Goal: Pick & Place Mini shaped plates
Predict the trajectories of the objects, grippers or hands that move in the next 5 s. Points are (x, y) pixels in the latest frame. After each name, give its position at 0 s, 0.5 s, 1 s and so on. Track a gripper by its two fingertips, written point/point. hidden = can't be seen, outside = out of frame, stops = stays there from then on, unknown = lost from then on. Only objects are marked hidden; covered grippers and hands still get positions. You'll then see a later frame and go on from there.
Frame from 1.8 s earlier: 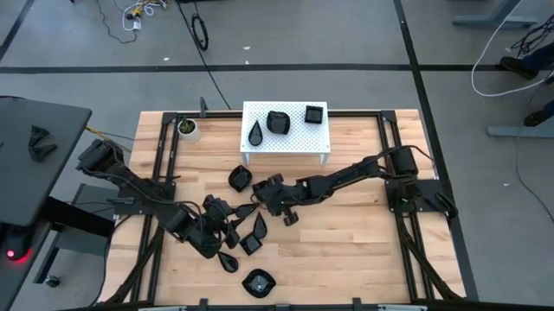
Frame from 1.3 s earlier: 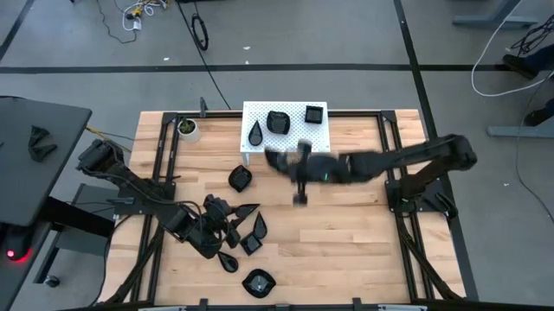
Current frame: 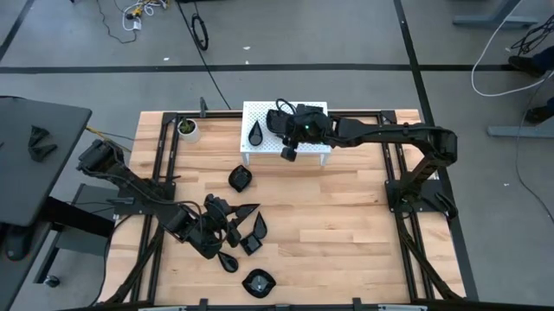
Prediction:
black teardrop dish: (246, 210) (246, 210) (246, 210) (247, 210) (249, 211) (252, 211) (257, 173) (255, 132) stops
robot's left gripper: (241, 208)/(247, 216) (240, 208)/(246, 216) (235, 206)/(242, 212) (238, 202)/(243, 206) (244, 207)/(245, 209) (244, 210)/(244, 210) (256, 169)/(256, 169) (245, 132)/(245, 132) (248, 134)/(248, 134) (248, 139)/(255, 139) (253, 169)/(258, 175)
robot's right gripper: (275, 136)/(278, 129) (273, 218)/(273, 214) (287, 225)/(287, 223) stops

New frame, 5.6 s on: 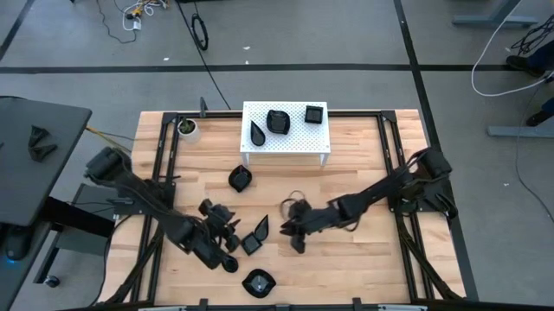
black square dish: (250, 244) (250, 244) (250, 244) (251, 244) (252, 245) (252, 244) (258, 233) (265, 228) (267, 225) (279, 195) (299, 148)
robot's left gripper: (236, 213)/(240, 219) (234, 227)/(239, 233) (239, 231)/(244, 236) (241, 232)/(246, 237) (245, 237)/(248, 241) (247, 238)/(248, 239) (253, 229)/(253, 229) (263, 221)/(264, 222) (263, 218)/(264, 220) (268, 208)/(273, 218) (269, 211)/(274, 221)
robot's right gripper: (280, 231)/(282, 227) (270, 238)/(273, 229) (270, 238)/(272, 230) (269, 238)/(272, 230) (268, 238)/(270, 230) (270, 238)/(272, 230) (273, 235)/(274, 225) (269, 222)/(272, 213) (272, 216)/(272, 215) (290, 187)/(290, 187) (318, 112)/(319, 112)

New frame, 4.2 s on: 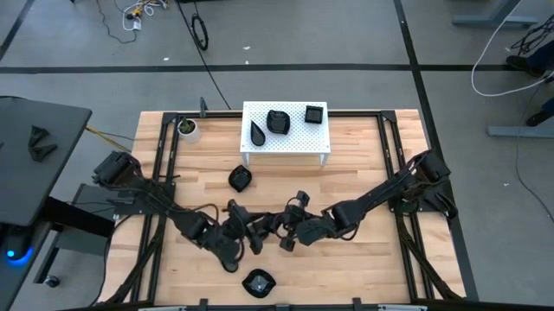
black square dish: (267, 224) (287, 177) (306, 129) (315, 109) (314, 111) (315, 112) stops
robot's right gripper: (273, 215)/(273, 214) (304, 144)/(304, 144) (318, 105)/(318, 104) (317, 103)/(317, 103) (316, 105)/(318, 99) (314, 98)/(319, 93) (312, 102)/(313, 102) (306, 126)/(306, 126) (305, 125)/(307, 117) (307, 122)/(308, 120) (309, 117)/(309, 117)

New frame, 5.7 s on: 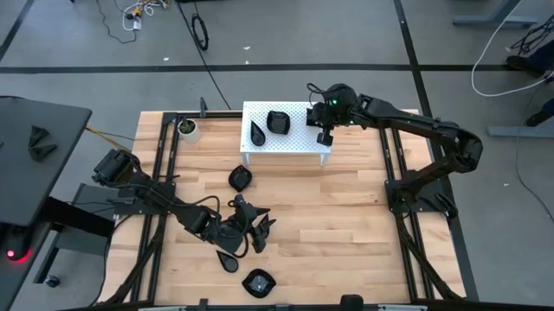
robot's left gripper: (271, 209)/(276, 219) (271, 209)/(276, 219) (271, 209)/(276, 219) (271, 209)/(276, 219) (271, 209)/(276, 219) (271, 210)/(276, 220) (271, 210)/(276, 220) (263, 217)/(268, 228) (244, 223)/(250, 232) (256, 216)/(263, 221) (263, 220)/(264, 221)
robot's right gripper: (313, 120)/(313, 119) (317, 116)/(320, 110) (329, 116)/(329, 116) (323, 115)/(323, 114) (320, 121)/(320, 121) (323, 119)/(323, 119) (317, 111)/(317, 110) (309, 131)/(309, 131) (296, 211)/(296, 211) (305, 209)/(305, 209) (305, 209)/(305, 209)

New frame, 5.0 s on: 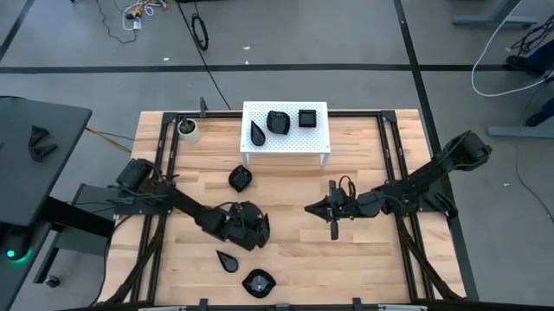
black teardrop dish: (263, 228) (257, 179) (253, 139) (256, 133) (257, 133) stops
robot's left gripper: (263, 220)/(264, 221) (262, 184)/(263, 184) (247, 128)/(249, 128) (249, 124)/(251, 125) (249, 139)/(250, 139) (248, 137)/(249, 137) (256, 139)/(256, 139) (260, 141)/(260, 141) (249, 140)/(249, 140) (246, 138)/(247, 138) (237, 171)/(238, 172)
robot's right gripper: (305, 209)/(305, 209) (305, 209)/(305, 209) (305, 209)/(305, 209) (305, 209)/(305, 209) (305, 209)/(305, 209) (305, 209)/(305, 209) (305, 209)/(305, 209) (305, 209)/(305, 209) (305, 208)/(305, 208) (297, 198)/(297, 198) (263, 156)/(263, 156)

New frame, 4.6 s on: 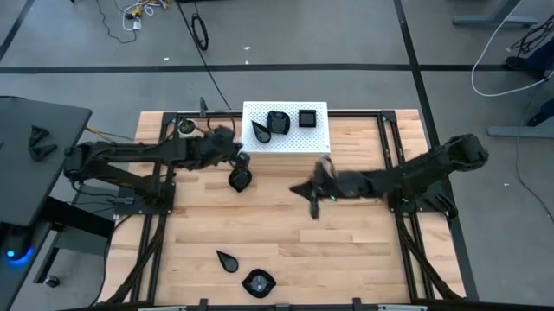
robot's left gripper: (243, 144)/(243, 145) (239, 176)/(239, 177) (240, 186)/(240, 186) (240, 185)/(240, 185) (240, 184)/(240, 185) (240, 184)/(240, 185) (240, 184)/(240, 185) (240, 184)/(241, 185) (239, 186)/(239, 187) (236, 207)/(237, 207) (215, 266)/(216, 267)
robot's right gripper: (290, 190)/(290, 189) (258, 151)/(258, 151) (260, 130)/(260, 130) (262, 139)/(262, 139) (261, 150)/(261, 149) (262, 138)/(262, 138) (274, 140)/(274, 140) (266, 137)/(266, 137) (262, 141)/(262, 140) (279, 204)/(279, 204) (295, 224)/(295, 224)

